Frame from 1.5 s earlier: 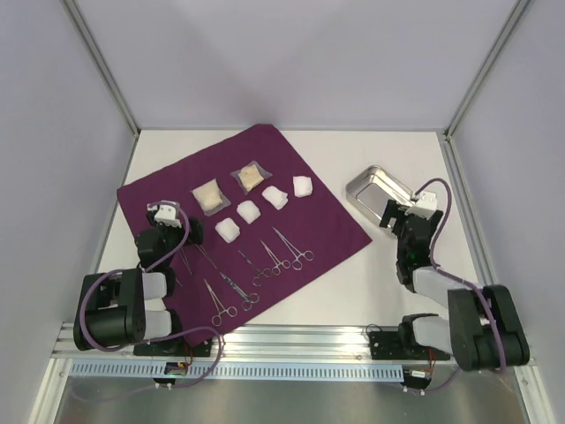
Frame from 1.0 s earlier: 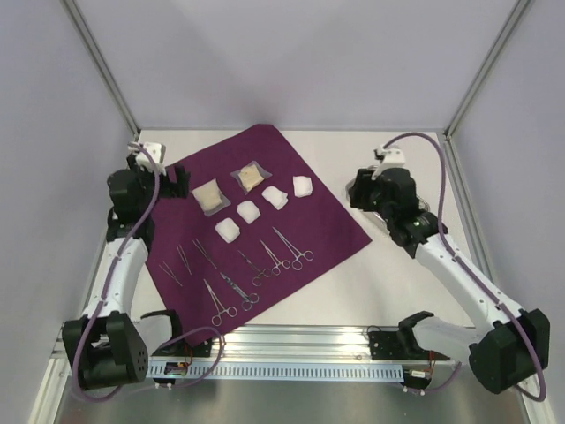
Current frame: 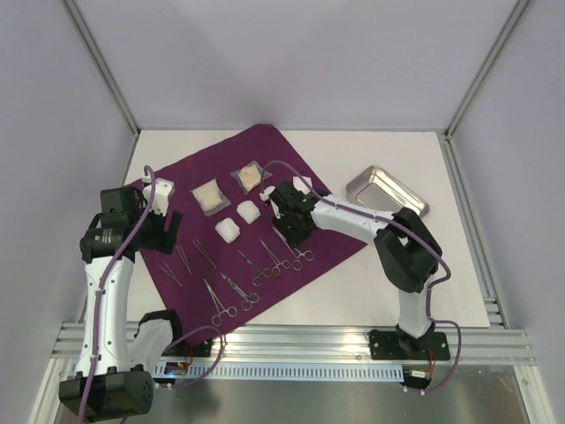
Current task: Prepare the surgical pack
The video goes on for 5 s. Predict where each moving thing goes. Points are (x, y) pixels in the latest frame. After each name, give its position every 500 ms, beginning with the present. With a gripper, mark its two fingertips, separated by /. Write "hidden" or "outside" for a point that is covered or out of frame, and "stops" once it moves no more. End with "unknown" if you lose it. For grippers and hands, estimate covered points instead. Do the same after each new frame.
long steel forceps: (293, 249) (295, 247) (297, 245) (298, 245) (298, 245) (298, 246) (307, 236) (338, 204) (384, 198) (387, 204) (388, 208)
robot's left gripper: (148, 231)/(175, 240) (148, 231)/(176, 240) (148, 231)/(176, 240) (148, 231)/(176, 240) (148, 231)/(176, 240) (148, 231)/(176, 240) (148, 231)/(176, 240) (150, 231)/(177, 240) (158, 221)/(184, 230) stops
robot's right gripper: (292, 247)/(295, 244) (291, 255)/(293, 253) (295, 253)/(296, 252) (298, 247)/(300, 245) (298, 253)/(300, 251) (300, 251)/(300, 251) (304, 246)/(304, 246) (318, 216)/(318, 216) (384, 203)/(384, 203) (387, 209)/(387, 209) (385, 215)/(387, 214)

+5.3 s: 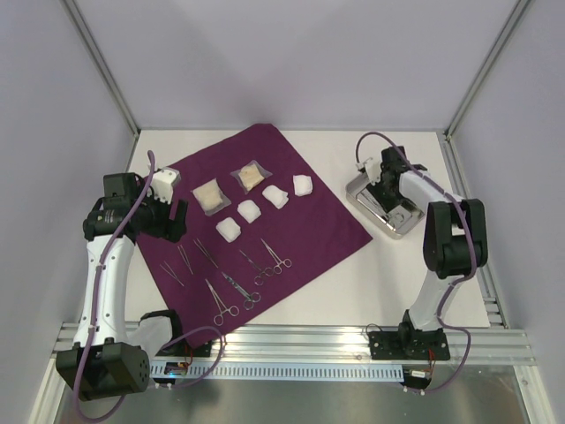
short steel forceps: (277, 257) (277, 257) (277, 257) (277, 257) (277, 257) (277, 257) (278, 256) (307, 224) (339, 199) (359, 203) (379, 208)
robot's left gripper: (161, 220)/(186, 230) (152, 224)/(178, 233) (149, 230)/(176, 240) (150, 231)/(177, 240) (151, 233)/(178, 242) (151, 233)/(178, 242) (151, 233)/(178, 242) (150, 233)/(177, 242) (152, 232)/(179, 242) stops
robot's right gripper: (386, 210)/(391, 206) (328, 185)/(342, 178) (280, 256)/(284, 252) (277, 260)/(280, 257) (273, 259)/(279, 254) (274, 257)/(275, 257) (276, 255)/(277, 254) (281, 241)/(282, 240) (358, 188)/(359, 187) (386, 206)/(387, 205) (384, 214)/(387, 211)

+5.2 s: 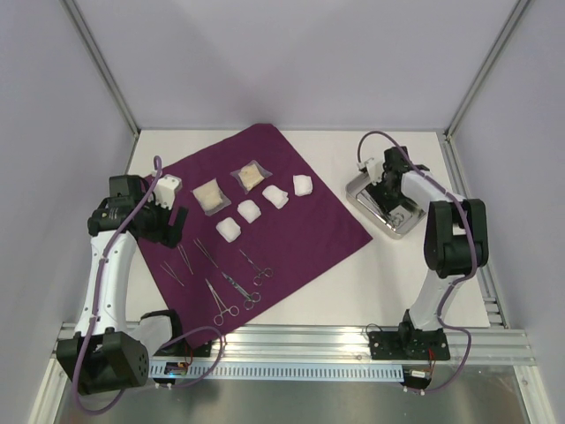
robot's left gripper: (155, 228)/(181, 238) (147, 228)/(174, 237) (141, 237)/(170, 246) stops
robot's right gripper: (384, 211)/(392, 205) (324, 180)/(350, 168) (257, 260)/(269, 249) (253, 268)/(261, 261) (252, 269)/(258, 264) (256, 276)/(261, 271) (258, 272)/(258, 272) (259, 271)/(259, 271) (259, 269)/(259, 269) (259, 270)/(263, 265) (262, 268)/(264, 265)

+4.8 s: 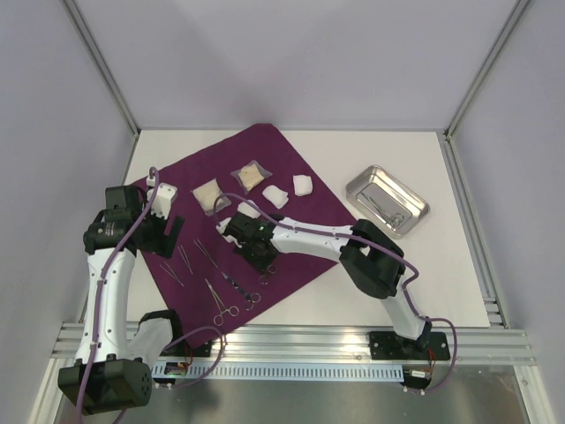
slim dark steel scissors: (261, 266) (261, 265) (260, 266) (261, 264) (265, 259) (303, 221) (364, 191) (386, 202) (387, 207) (383, 211) (382, 212)
robot's left gripper: (145, 236)/(173, 247) (145, 237)/(173, 247) (145, 237)/(173, 247) (145, 237)/(174, 247) (145, 237)/(174, 247) (146, 237)/(174, 247) (157, 212)/(183, 222) (167, 195)/(191, 203) (168, 196)/(191, 205) (162, 199)/(187, 208) (142, 247)/(171, 257)
robot's right gripper: (261, 269)/(264, 266) (260, 265)/(262, 263) (261, 265)/(263, 263) (262, 267)/(264, 265) (264, 266)/(264, 266) (278, 237)/(278, 237) (388, 182)/(388, 182) (385, 205)/(385, 205) (387, 213)/(391, 210) (392, 183)/(404, 175) (275, 231)/(290, 220)

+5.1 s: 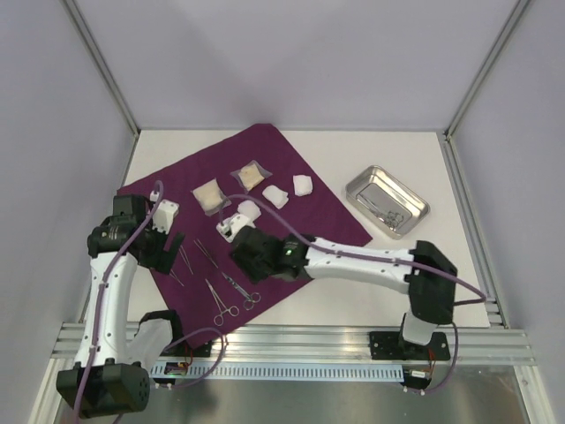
broad-bladed steel scissors: (242, 291) (242, 291) (242, 291) (242, 291) (244, 291) (246, 291) (249, 286) (289, 226) (384, 189) (393, 202) (393, 205)
robot's left gripper: (139, 256)/(169, 267) (140, 262)/(170, 272) (141, 260)/(171, 270) (142, 258)/(172, 269) (143, 257)/(173, 267) (143, 255)/(173, 266) (143, 255)/(173, 266) (146, 251)/(175, 262) (194, 231)/(212, 248) (227, 233)/(239, 252) (229, 225)/(242, 244)
robot's right gripper: (250, 270)/(261, 260) (236, 290)/(243, 283) (240, 293)/(244, 289) (242, 291)/(245, 289) (243, 290)/(244, 289) (245, 292)/(246, 291) (248, 287)/(248, 286) (286, 221)/(287, 220) (380, 185)/(381, 185) (390, 203)/(391, 203) (393, 208)/(394, 207)

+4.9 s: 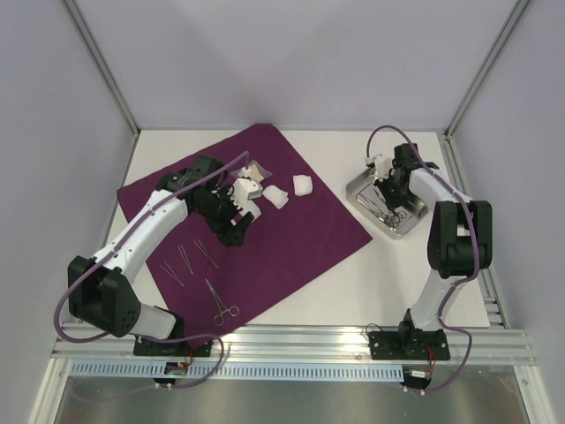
steel needle holder: (222, 304) (222, 304) (222, 304) (222, 304) (222, 304) (222, 304) (222, 304) (222, 303) (242, 280) (280, 237) (318, 194)
robot's left gripper: (230, 225)/(242, 244) (227, 223)/(240, 243) (225, 223)/(239, 242) (185, 212)/(206, 230) (132, 256)/(163, 265) (134, 258)/(165, 267) (135, 255)/(166, 264) (134, 254)/(166, 263) (138, 251)/(169, 260) (142, 250)/(172, 259) (159, 218)/(185, 229)
robot's right gripper: (390, 207)/(391, 207) (395, 209)/(395, 208) (391, 211)/(397, 207) (365, 173)/(377, 167) (246, 272)/(250, 268) (220, 296)/(222, 294) (222, 301)/(224, 299) (223, 300)/(223, 300) (226, 298)/(226, 298) (234, 280)/(234, 280) (318, 192)/(318, 192)

